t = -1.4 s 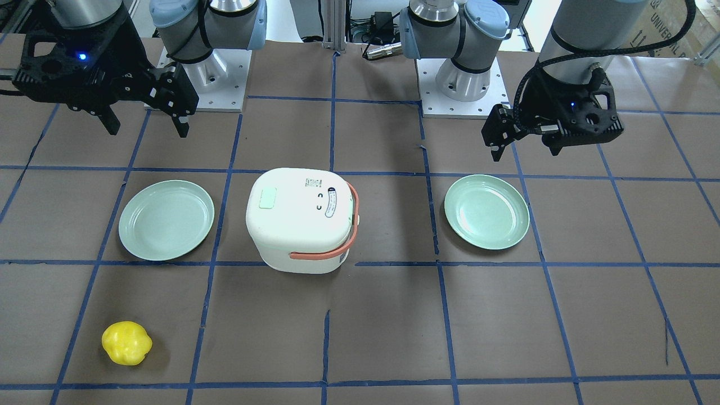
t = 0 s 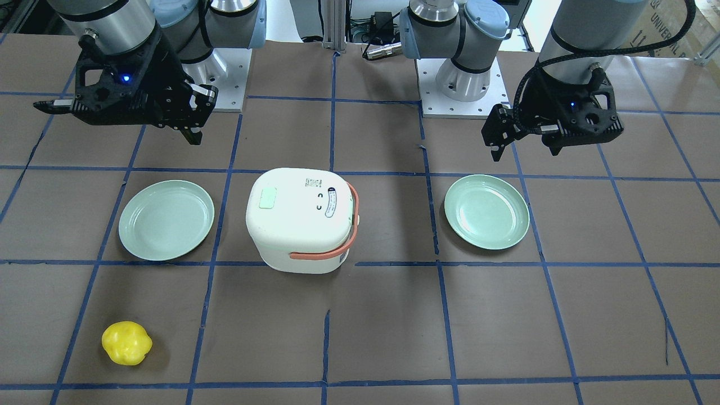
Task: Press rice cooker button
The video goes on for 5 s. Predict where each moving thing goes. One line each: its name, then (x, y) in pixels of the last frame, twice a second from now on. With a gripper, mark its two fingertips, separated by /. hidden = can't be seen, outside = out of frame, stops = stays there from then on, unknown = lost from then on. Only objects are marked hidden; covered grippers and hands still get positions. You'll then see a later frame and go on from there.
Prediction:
robot's right gripper: (199, 140)/(197, 140) (213, 145)/(212, 145) (216, 148)/(216, 148) (229, 162)/(228, 162) (257, 182)/(257, 182) (268, 192)/(268, 192) (269, 193)/(268, 193) (269, 195)/(269, 195) (269, 196)/(269, 196) (268, 197)/(268, 197) (269, 201)/(269, 201)

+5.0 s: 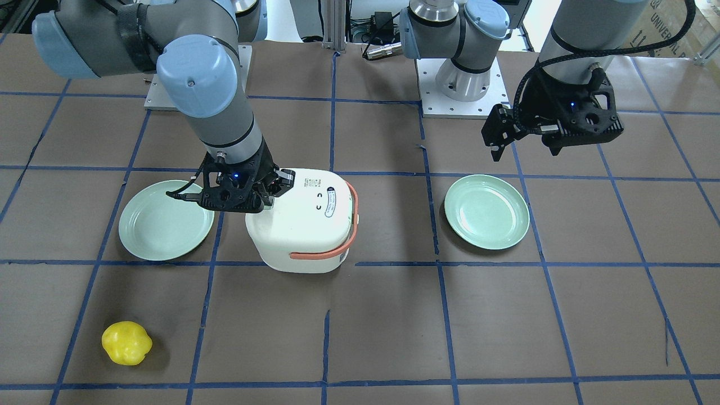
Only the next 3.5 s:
robot's right gripper: (269, 201)/(269, 201) (268, 201)/(268, 201) (270, 195)/(252, 194) (235, 191)/(205, 189) (191, 159)/(152, 158) (182, 135)/(118, 136) stops

